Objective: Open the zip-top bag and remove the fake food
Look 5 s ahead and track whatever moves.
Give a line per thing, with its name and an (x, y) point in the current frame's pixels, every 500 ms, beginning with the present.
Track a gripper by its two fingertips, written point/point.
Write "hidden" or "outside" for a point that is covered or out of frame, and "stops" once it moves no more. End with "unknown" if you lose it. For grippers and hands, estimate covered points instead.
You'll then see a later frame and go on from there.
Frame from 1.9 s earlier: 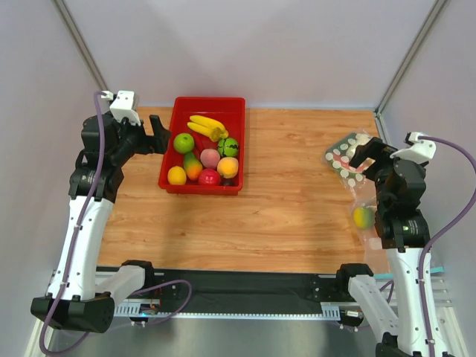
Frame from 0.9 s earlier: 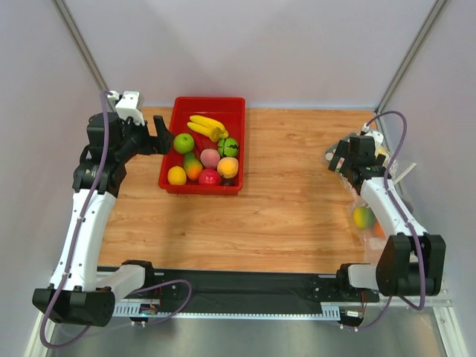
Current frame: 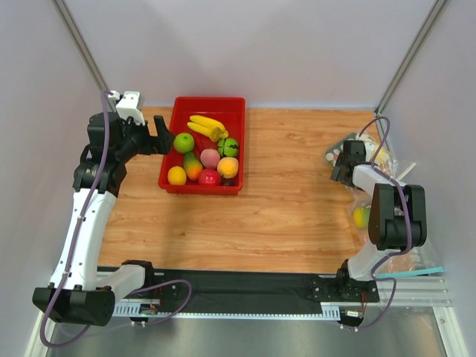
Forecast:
clear polka-dot zip-top bag: (366, 165) (364, 165) (333, 166) (287, 169) (283, 169) (283, 169) (283, 169) (283, 169) (283, 168) (284, 165) (286, 158)
yellow fake pear: (379, 154) (377, 155) hidden hidden (299, 164) (299, 164) (299, 164) (299, 164) (299, 162) (300, 159) (302, 153)
white fake radish with green leaves: (358, 147) (357, 147) hidden hidden (283, 153) stops
green fake cucumber: hidden (344, 164) hidden hidden (274, 167) (274, 167) (274, 167) (274, 167) (274, 167) (274, 165) (275, 160)
robot's left gripper: (147, 133)/(174, 135) (148, 133)/(174, 135) (153, 135)/(177, 138) (158, 136)/(181, 140) (162, 136)/(185, 141) (164, 138)/(187, 143) (164, 138)/(187, 143) (164, 138)/(187, 143) (164, 138)/(187, 143) (168, 139)/(190, 145) (198, 149)/(217, 166)
robot's right gripper: (341, 179)/(360, 186) (347, 180)/(347, 180) (312, 167)/(312, 167) (260, 165)/(264, 165) (266, 168)/(283, 168) (279, 195)/(296, 200) (275, 191)/(290, 197) (275, 193)/(289, 200) (278, 193)/(286, 198) (284, 191)/(284, 191) (288, 164)/(288, 164)

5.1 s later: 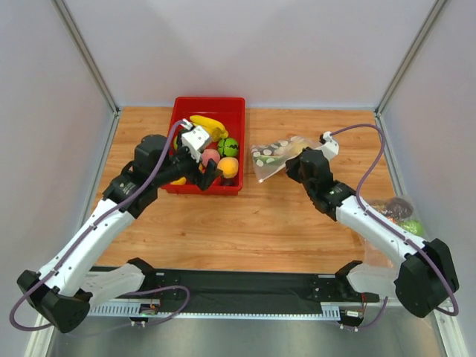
clear polka-dot zip-top bag: (286, 157) (291, 157) (288, 159) (286, 163) (276, 181) (268, 204) (263, 214) (260, 218) (258, 219) (260, 211) (265, 215)
yellow fake pear: (302, 152) (299, 157) (295, 159) (292, 161) (289, 172) (287, 197) (280, 207) (276, 212) (275, 214) (275, 218) (279, 222)
white fake radish with green leaves: (285, 150) (282, 165) (284, 172) (281, 177) (272, 195) (265, 216) (262, 232) (259, 236) (254, 237) (248, 225) (251, 229)
green fake cucumber: (275, 159) (275, 168) (273, 176) (269, 181) (260, 196) (252, 213) (249, 225) (246, 230) (241, 229) (240, 210) (243, 214)
robot's left gripper: (204, 151)/(222, 171) (233, 158)/(246, 183) (254, 166)/(267, 189) (266, 168)/(268, 170) (265, 183)/(265, 183) (256, 203)/(256, 203) (253, 206)/(253, 206) (252, 210)/(252, 210) (251, 210)/(251, 210) (245, 192)/(246, 200) (253, 196)/(253, 196)
robot's right gripper: (288, 162)/(288, 162) (292, 150)/(292, 150) (290, 147)/(290, 147) (290, 147)/(290, 147) (288, 148)/(303, 150) (285, 169)/(299, 151) (265, 195)/(270, 174) (261, 194)/(266, 175) (259, 187)/(259, 187) (263, 190)/(263, 190) (263, 192)/(263, 190)

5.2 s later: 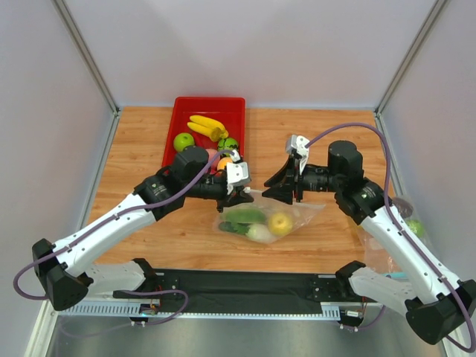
clear polka-dot zip-top bag: (267, 216) (268, 222) (267, 222) (261, 221) (255, 218) (242, 210) (237, 207) (234, 199) (230, 194) (222, 191) (216, 189)
yellow fake pear: (280, 224) (282, 227) (281, 227) (275, 226) (270, 222) (258, 215) (253, 214) (251, 209) (247, 205) (240, 202) (235, 199)
white fake radish with green leaves: (252, 231) (254, 235) (253, 235) (247, 234) (242, 230) (229, 224) (225, 223) (224, 216) (222, 211) (216, 209) (212, 207)
green fake cucumber: (245, 216) (247, 220) (246, 220) (239, 219) (234, 214) (220, 209) (215, 208) (218, 200) (216, 195) (211, 192) (207, 190)
robot's left gripper: (254, 200)/(254, 200) (257, 208)/(257, 208) (256, 209)/(256, 209) (251, 202)/(251, 202) (248, 196)/(248, 196) (243, 186)/(243, 186) (235, 184)/(235, 184) (223, 178)/(223, 178) (207, 171)/(207, 171) (186, 166)/(186, 166) (181, 168)/(181, 168)
robot's right gripper: (262, 193)/(264, 185) (250, 197)/(251, 189) (248, 196)/(248, 194) (248, 195)/(248, 194) (248, 192)/(249, 191) (249, 187)/(250, 186) (252, 186)/(252, 185) (255, 184)/(256, 182) (257, 183)/(257, 182) stops

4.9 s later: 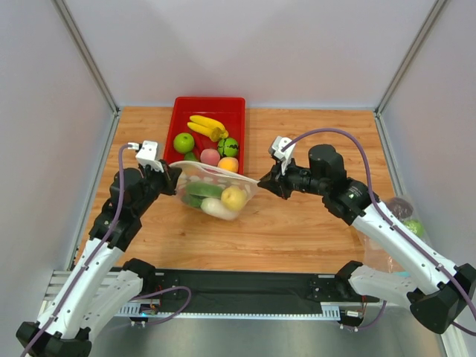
clear polka-dot zip-top bag: (215, 189) (228, 195) (239, 202) (242, 202) (251, 194) (267, 188) (279, 184) (283, 179) (282, 181) (282, 184) (281, 187)
yellow fake pear: (234, 198) (247, 204) (258, 208) (259, 209) (268, 202) (283, 200) (293, 201) stops
white fake radish with green leaves: (211, 206) (223, 212) (233, 216) (234, 217) (244, 212) (260, 208) (273, 207) (278, 201) (280, 202) (283, 203) (287, 203)
green fake cucumber: (205, 190) (216, 196) (224, 200) (224, 202) (236, 196) (253, 193) (267, 190) (276, 179) (280, 182) (280, 185) (280, 189)
robot's left gripper: (180, 168)/(180, 168) (208, 180)/(208, 180) (218, 188)/(218, 188) (220, 190)/(220, 190) (214, 180)/(222, 189) (216, 170)/(226, 180) (256, 174)/(265, 183) (266, 165)/(277, 172) (268, 171)/(268, 171) (255, 184)/(259, 186) (244, 177)/(254, 187)
robot's right gripper: (259, 182)/(260, 181) (259, 191)/(264, 181) (255, 188)/(262, 174) (248, 187)/(254, 177) (251, 177)/(251, 177) (268, 163)/(268, 163) (290, 159)/(290, 159) (293, 159)/(293, 159) (301, 157)/(301, 157) (297, 166)/(297, 166) (278, 174)/(278, 174)

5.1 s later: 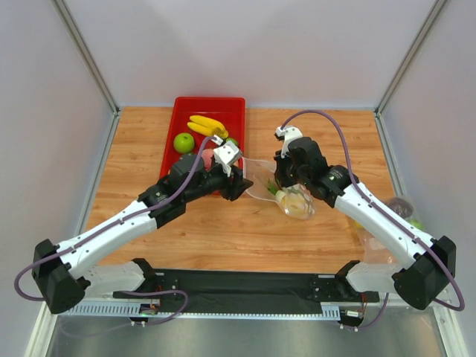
clear polka-dot zip-top bag: (281, 188) (283, 191) (281, 193) (276, 196) (274, 201) (276, 205) (279, 209) (282, 209) (279, 210) (276, 210) (273, 207)
yellow fake pear: (295, 202) (294, 204) (291, 205) (286, 211) (284, 217) (286, 221) (290, 224) (293, 225) (287, 225) (277, 225) (279, 221)
white fake radish with green leaves: (288, 203) (287, 204) (287, 206) (287, 208) (286, 210) (287, 211) (291, 213) (294, 214) (292, 214) (290, 213) (286, 213)
robot's left gripper: (243, 171)/(254, 183) (268, 185)/(274, 197) (271, 184)/(278, 196) (272, 192)/(278, 204) (276, 205)/(282, 219) (280, 206)/(287, 221) (281, 215)/(288, 232) (283, 221)/(290, 235) (275, 221)/(282, 236) (266, 221)/(273, 236) (269, 213)/(278, 228)
robot's right gripper: (276, 174)/(276, 174) (274, 176)/(274, 176) (269, 178)/(288, 173) (287, 190)/(308, 187) (288, 206)/(300, 206) (282, 211)/(290, 211) (286, 211)/(287, 211) (288, 210)/(288, 210) (292, 211)/(292, 211) (291, 206)/(297, 206) (279, 212)/(291, 205)

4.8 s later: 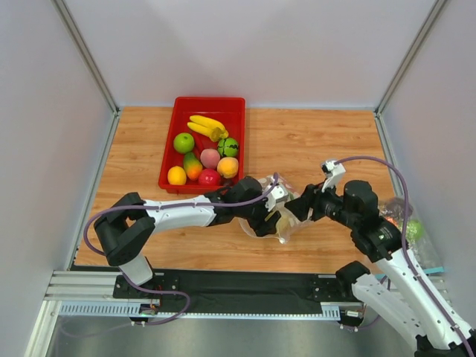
clear polka-dot zip-top bag: (273, 208) (273, 206) (272, 202) (272, 197) (267, 199) (261, 203) (261, 208) (261, 206) (262, 202) (266, 198) (268, 198)
yellow fake pear: (280, 222) (277, 219) (275, 216) (273, 215) (267, 214) (258, 207) (256, 195) (255, 170) (239, 121) (215, 116) (204, 129)
white fake radish with green leaves: (286, 213) hidden hidden (276, 205) (270, 209) (265, 217) (263, 222) (263, 221) (265, 220) (268, 219) (269, 218)
green fake cucumber: (284, 196) hidden hidden hidden (264, 197) (259, 204) (257, 208) (258, 207) (260, 204) (264, 202) (265, 201)
robot's left gripper: (267, 216)/(275, 231) (267, 211)/(276, 225) (265, 212)/(274, 226) (263, 209)/(272, 223) (255, 210)/(262, 224) (249, 209)/(254, 222) (249, 197)/(248, 209) (263, 185)/(261, 194) (248, 132)/(255, 141) (199, 126)/(216, 127) (193, 145)/(212, 146)
robot's right gripper: (285, 204)/(297, 199) (271, 223)/(283, 215) (281, 219)/(282, 219) (287, 217)/(287, 217) (285, 206)/(285, 206) (278, 198)/(278, 198) (283, 199)/(284, 199) (284, 198)/(284, 198) (291, 198)/(291, 198) (299, 199)/(299, 199) (300, 198)/(300, 198)

